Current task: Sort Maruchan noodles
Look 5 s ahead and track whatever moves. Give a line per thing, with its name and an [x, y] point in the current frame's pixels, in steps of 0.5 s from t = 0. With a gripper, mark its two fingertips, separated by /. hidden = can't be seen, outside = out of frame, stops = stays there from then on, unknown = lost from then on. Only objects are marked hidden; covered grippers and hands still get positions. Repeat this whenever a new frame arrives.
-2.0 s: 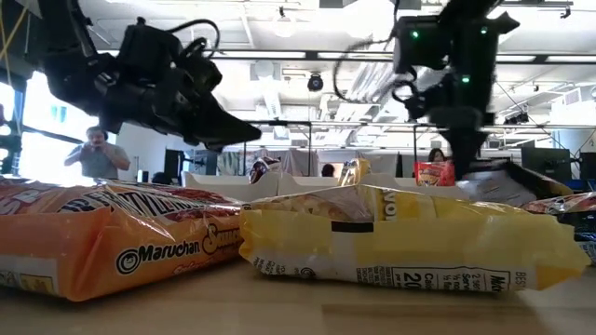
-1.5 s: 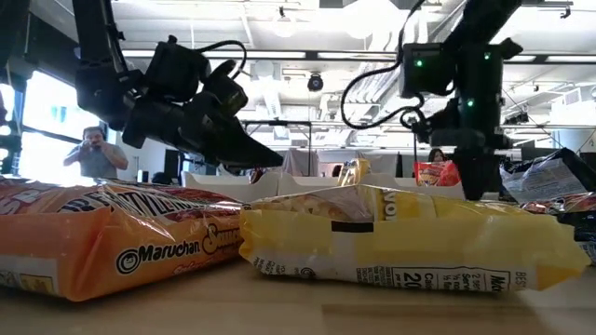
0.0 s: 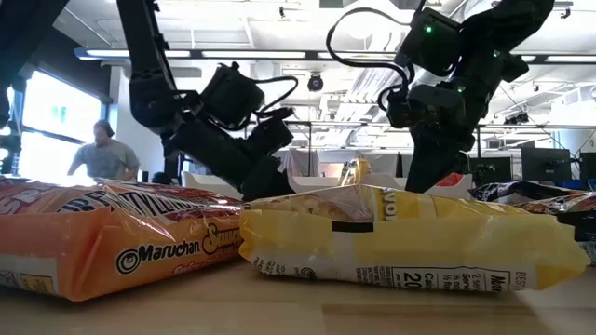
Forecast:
yellow noodle packet: hidden hidden hidden [412, 187] [405, 181] [395, 172] [356, 143] [338, 119] [333, 156] [340, 170] [339, 180]
robot's left gripper: [310, 214]/[313, 216] [337, 211]/[336, 217] [358, 207]/[358, 207] [376, 176]/[376, 176] [379, 155]/[379, 155] [365, 154]/[365, 154] [283, 117]/[283, 117] [247, 104]/[247, 103] stops
robot's right gripper: [408, 194]/[409, 196] [400, 189]/[401, 191] [398, 174]/[399, 178] [413, 148]/[408, 165] [418, 150]/[411, 180] [407, 160]/[404, 171] [360, 123]/[360, 134] [335, 111]/[341, 115] [331, 147]/[337, 149] [339, 161]/[346, 162] [336, 176]/[345, 177]

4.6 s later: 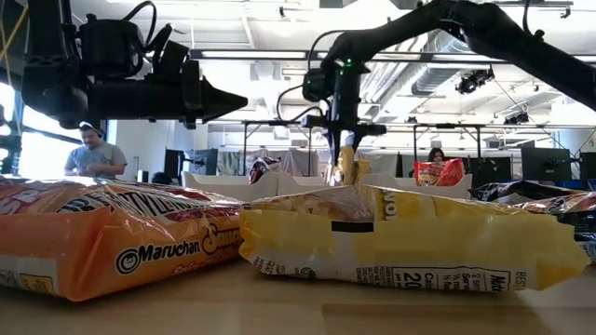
red noodle packet: [573, 208] [573, 208] [573, 208] [573, 208] [573, 208] [573, 208] [573, 208] [573, 208] [552, 203] [527, 196] [499, 198]
robot's left gripper: [248, 103]/[248, 102] [248, 102]/[249, 102] [248, 103]/[249, 102] [248, 108]/[248, 107] [242, 125]/[242, 125] stops
robot's right gripper: [338, 166]/[345, 166] [335, 178]/[345, 178] [326, 165]/[343, 166] [330, 126]/[333, 126] [329, 140]/[329, 140] [520, 106]/[520, 106] outside outside outside [572, 203]/[572, 203] [532, 174]/[532, 174]

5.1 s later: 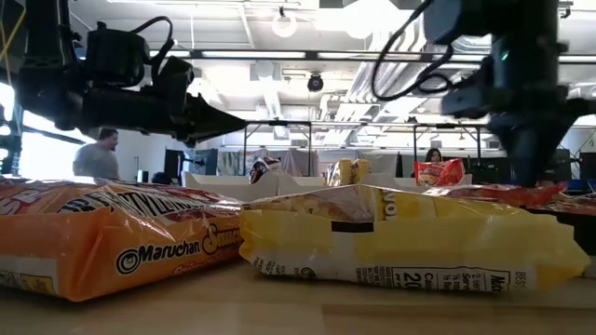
red noodle packet: [494, 199] hidden hidden hidden hidden hidden [364, 181] [366, 182] [368, 183] [370, 184] [359, 171]
robot's left gripper: [246, 125]/[246, 125] [262, 134]/[262, 133] [281, 168]/[281, 168] [316, 192]/[316, 192] [324, 214]/[324, 214] [322, 220]/[322, 220] [321, 221]/[321, 221] [320, 224]/[320, 224] [320, 223]/[320, 223] [320, 222]/[320, 222] [291, 174]/[290, 173]
robot's right gripper: [522, 190]/[522, 190] [400, 174]/[401, 175] [395, 190]/[416, 207] [382, 186]/[408, 212] [374, 178]/[399, 205] [344, 178]/[368, 213] [344, 176]/[360, 203] [351, 177]/[368, 203] [334, 170]/[357, 199] [344, 184]/[357, 197] [341, 161]/[351, 174]

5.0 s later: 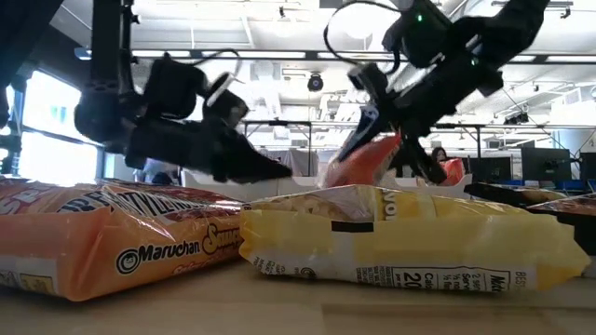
red noodle packet: [359, 171] [353, 109] [386, 95] [405, 108] [420, 125] [422, 149] [424, 163] [423, 171] [426, 180] [432, 180] [438, 181]
red noodle packet: [439, 181] [439, 181] [439, 181] [439, 181] [439, 181] [439, 181] [439, 181] [442, 181] [447, 181] [453, 181] [458, 181]
robot's left gripper: [291, 174]/[290, 173] [271, 149]/[271, 149] [271, 149]/[271, 149] [272, 150]/[272, 150] [273, 150]/[273, 150] [273, 150]/[273, 150] [278, 153]/[278, 153] stops
robot's right gripper: [341, 161]/[351, 174] [342, 99]/[352, 109] [377, 91]/[387, 97] [404, 108]/[414, 111] [419, 127]/[429, 129] [413, 142]/[423, 144] [417, 157]/[426, 159] [416, 169]/[425, 170] [419, 183]/[428, 183] [422, 183]/[437, 182] [429, 177]/[444, 175]

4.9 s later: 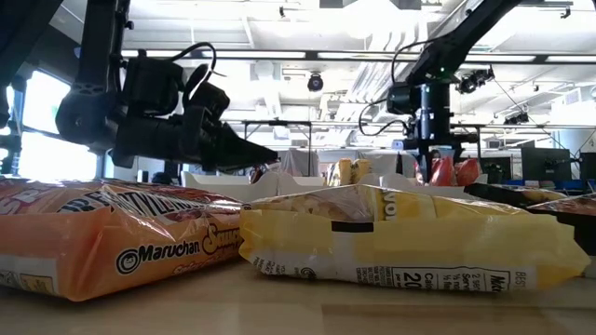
robot's left gripper: [277, 157]/[277, 157] [277, 158]/[277, 158] [277, 158]/[277, 158] [277, 154]/[277, 154] [271, 152]/[271, 152] [263, 104]/[263, 104] [168, 147]/[167, 141] [67, 202]/[59, 201] [132, 182]/[132, 182] [171, 141]/[171, 139] [114, 170]/[116, 164]
robot's right gripper: [428, 181]/[443, 179] [438, 173]/[453, 170] [443, 169]/[461, 163] [420, 135]/[431, 133] [377, 112]/[378, 113] [389, 109]/[389, 110] [388, 111]/[390, 117] [388, 113]/[391, 121] [382, 106]/[384, 115] [336, 116]/[339, 127] [325, 127]/[330, 137]

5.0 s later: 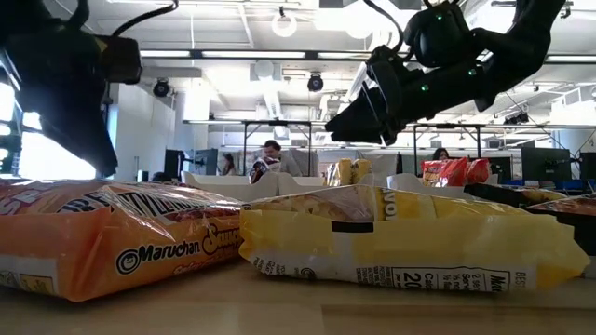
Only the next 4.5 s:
dark brown noodle packet: hidden hidden [210, 166] [224, 136] [240, 100] [243, 69] [257, 94] [262, 115] [255, 109] [249, 101]
robot's left gripper: [114, 170]/[116, 164] [142, 202]/[146, 206] [175, 145]/[175, 145] [194, 92]/[194, 92] [220, 58]/[220, 58] [230, 15]/[230, 15] [212, 12]/[212, 7] [194, 70]/[196, 59] [201, 105]/[202, 93] [214, 92]/[213, 72]
robot's right gripper: [325, 127]/[330, 137] [326, 130]/[331, 139] [310, 127]/[309, 138] [268, 138]/[264, 147] [258, 92]/[259, 104] [258, 71]/[260, 82] [269, 80]/[270, 82] [268, 87]/[268, 87] [267, 79]/[267, 79] [266, 66]/[266, 66]

